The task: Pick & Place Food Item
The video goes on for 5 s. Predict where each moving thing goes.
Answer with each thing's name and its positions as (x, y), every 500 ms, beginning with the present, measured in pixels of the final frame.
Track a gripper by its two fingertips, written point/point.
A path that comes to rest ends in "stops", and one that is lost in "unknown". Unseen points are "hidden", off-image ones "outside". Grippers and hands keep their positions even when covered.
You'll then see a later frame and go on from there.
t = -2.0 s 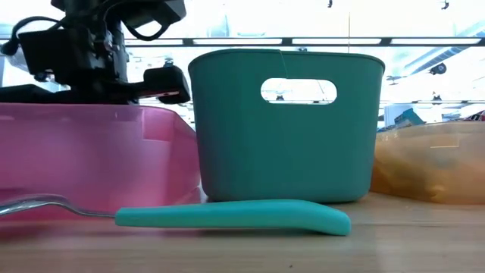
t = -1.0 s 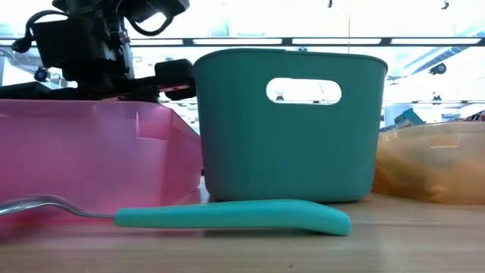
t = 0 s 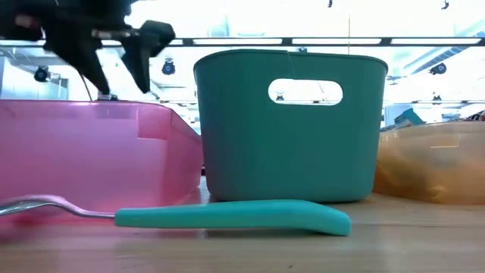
robot's left gripper: (147, 92)/(110, 94) (100, 87)/(115, 73) (73, 101)/(98, 101) (75, 124)/(97, 126) (83, 134)/(105, 137) (89, 137)/(110, 137) (87, 148)/(105, 147) (91, 152)/(106, 149) (91, 152)/(104, 149) (86, 154)/(99, 151) (98, 156)/(106, 153)
robot's right gripper: outside outside outside outside/(396, 3) outside/(391, 5) outside/(394, 4) outside/(393, 1) outside/(393, 2) outside/(397, 1) outside/(398, 0) outside

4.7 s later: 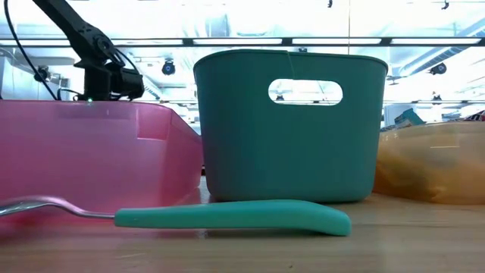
robot's left gripper: (89, 158)/(100, 154) (102, 156)/(111, 153) (105, 158)/(123, 152) (109, 158)/(128, 149) (111, 165)/(130, 157) (112, 166)/(129, 158) (120, 162)/(127, 159) (125, 159)/(127, 158) (116, 154)/(130, 149) (95, 152)/(114, 146) (81, 148)/(97, 141)

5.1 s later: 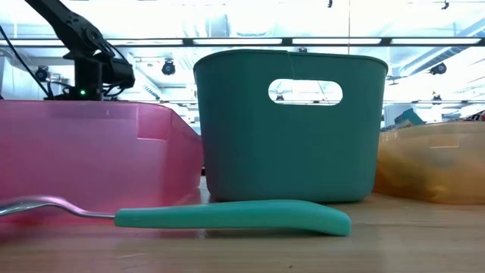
robot's left gripper: (82, 150)/(98, 143) (83, 157)/(98, 151) (87, 163)/(101, 158) (84, 165)/(98, 160) (97, 169)/(100, 167) (116, 166)/(117, 166) (135, 146)/(137, 145) (102, 139)/(103, 139) (98, 137)/(107, 140) (90, 151)/(110, 156) (96, 148)/(116, 151)

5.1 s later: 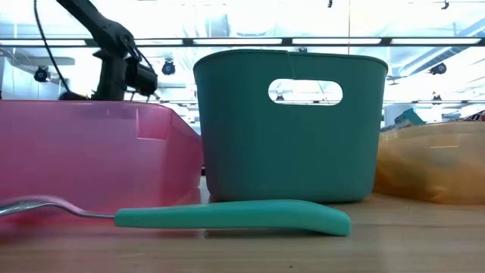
robot's left gripper: (94, 143)/(115, 145) (100, 128)/(119, 127) (94, 135)/(114, 135) (94, 141)/(107, 140) (83, 141)/(90, 139) (73, 141)/(82, 139) (82, 152)/(90, 145) (78, 153)/(88, 145) (76, 156)/(86, 147) (79, 162)/(90, 154) (77, 163)/(89, 154)

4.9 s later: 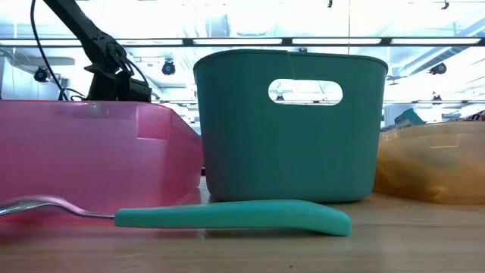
robot's left gripper: (77, 162)/(89, 154) (79, 161)/(86, 157) (82, 161)/(88, 158) (89, 160)/(95, 158) (88, 159)/(95, 158) (87, 159)/(96, 158) (79, 163)/(89, 163) (88, 163)/(97, 163) (86, 152)/(90, 155) (76, 150)/(81, 153) (68, 146)/(76, 151)

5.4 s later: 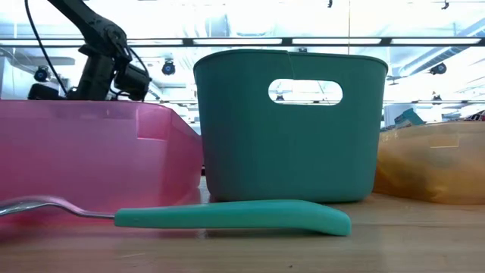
robot's left gripper: (59, 144)/(87, 150) (66, 146)/(94, 150) (72, 148)/(97, 151) (59, 149)/(86, 153) (50, 157)/(83, 162) (62, 164)/(87, 167) (55, 169)/(79, 173) (67, 174)/(82, 176) (88, 175)/(102, 174) (118, 173)/(132, 168) (138, 161)/(149, 153)

